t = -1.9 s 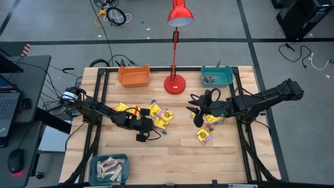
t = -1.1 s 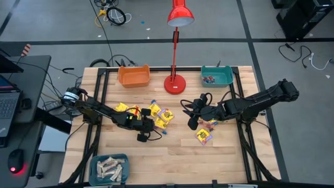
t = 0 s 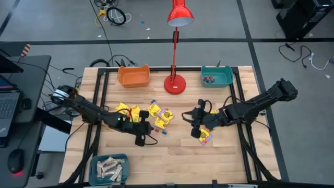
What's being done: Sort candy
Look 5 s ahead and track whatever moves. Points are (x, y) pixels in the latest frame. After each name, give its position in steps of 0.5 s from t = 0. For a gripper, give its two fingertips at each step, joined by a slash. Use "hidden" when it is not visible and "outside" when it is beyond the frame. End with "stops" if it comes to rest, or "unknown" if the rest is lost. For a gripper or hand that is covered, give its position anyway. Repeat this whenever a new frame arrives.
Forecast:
small pink wrapped candy: (157, 131) (162, 127) (164, 124) (166, 121) (167, 120) (167, 120) (167, 120) (170, 112) hidden hidden hidden
robot's left gripper: (154, 128)/(154, 128) (159, 124)/(159, 124) (162, 120)/(162, 120) (163, 119)/(163, 119) (163, 118)/(163, 118) (164, 119)/(164, 119) (164, 118)/(164, 118) (160, 114)/(161, 117) stops
robot's right gripper: (183, 119)/(184, 114) (170, 127)/(171, 121) (170, 128)/(170, 121) (169, 125)/(170, 119) (169, 124)/(169, 118) (169, 122)/(169, 120) (169, 121)/(169, 121) (172, 113)/(172, 113) (196, 87)/(196, 87) (215, 77)/(215, 77) (213, 79)/(213, 79)

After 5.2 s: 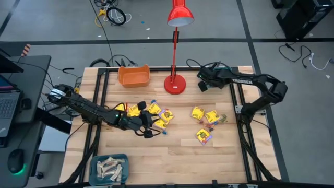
robot's left gripper: (158, 115)/(159, 118) (158, 115)/(159, 118) (157, 119)/(157, 122) (151, 120)/(151, 123) (151, 120)/(151, 123) (151, 123)/(151, 126) stops
robot's right gripper: (212, 80)/(212, 80) (209, 81)/(212, 79) (207, 77)/(211, 76) (182, 100)/(183, 96) (169, 125)/(170, 120) (167, 135)/(167, 130) (166, 136)/(167, 130) (167, 136)/(168, 131) (167, 135)/(167, 132) stops

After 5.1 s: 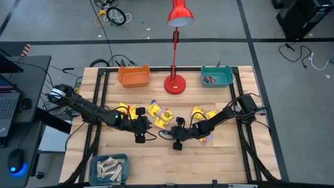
small blue wrapped candy: (164, 133) (168, 127) (180, 106) hidden hidden hidden hidden hidden hidden hidden (205, 78)
robot's right gripper: (167, 134)/(167, 134) (169, 132)/(169, 132) (180, 113)/(180, 113) (196, 87)/(196, 87) (209, 76)/(209, 76) (211, 74)/(211, 74) (208, 76)/(208, 76) (209, 77)/(209, 77) (208, 77)/(209, 76) (204, 72)/(205, 71) (192, 92)/(193, 90)

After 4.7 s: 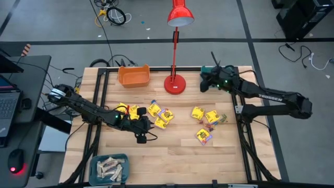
robot's left gripper: (154, 124)/(154, 127) (154, 124)/(154, 127) (155, 124)/(155, 127) (153, 118)/(153, 122) (147, 119)/(147, 122) (138, 116)/(139, 119) (130, 113)/(131, 116) stops
robot's right gripper: (200, 75)/(201, 74) (191, 103)/(191, 101) (196, 118)/(196, 116) (190, 120)/(190, 117) (174, 109)/(174, 106) (158, 100)/(158, 98) (151, 100)/(151, 100) (147, 99)/(147, 99) (150, 101)/(150, 101) (153, 101)/(153, 101) (155, 100)/(155, 100)

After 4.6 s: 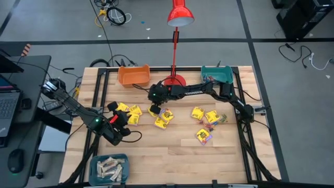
robot's left gripper: (130, 112)/(132, 115) (130, 112)/(132, 115) (130, 112)/(132, 115) (131, 112)/(132, 115) (131, 112)/(132, 115) (131, 112)/(132, 115) (131, 113)/(132, 116) (132, 114)/(133, 116) (132, 114)/(133, 116) (140, 118)/(141, 121) (141, 119)/(142, 122)
robot's right gripper: (153, 101)/(153, 101) (156, 100)/(156, 100) (160, 100)/(160, 99) (157, 101)/(157, 97) (157, 103)/(157, 98) (159, 104)/(159, 100) stops

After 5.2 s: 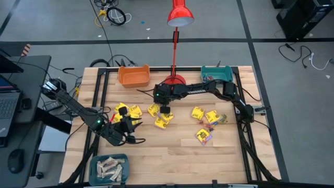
robot's left gripper: (141, 119)/(142, 122) (144, 119)/(145, 123) (149, 121)/(150, 124) stops
robot's right gripper: (161, 101)/(161, 100) (164, 98)/(164, 97) (170, 91)/(170, 90) (189, 79)/(190, 79) (202, 77)/(202, 77) (200, 79)/(200, 79) (192, 83)/(192, 82) (190, 81)/(190, 81) (191, 85)/(191, 85) (192, 89)/(192, 89) (195, 91)/(195, 91)

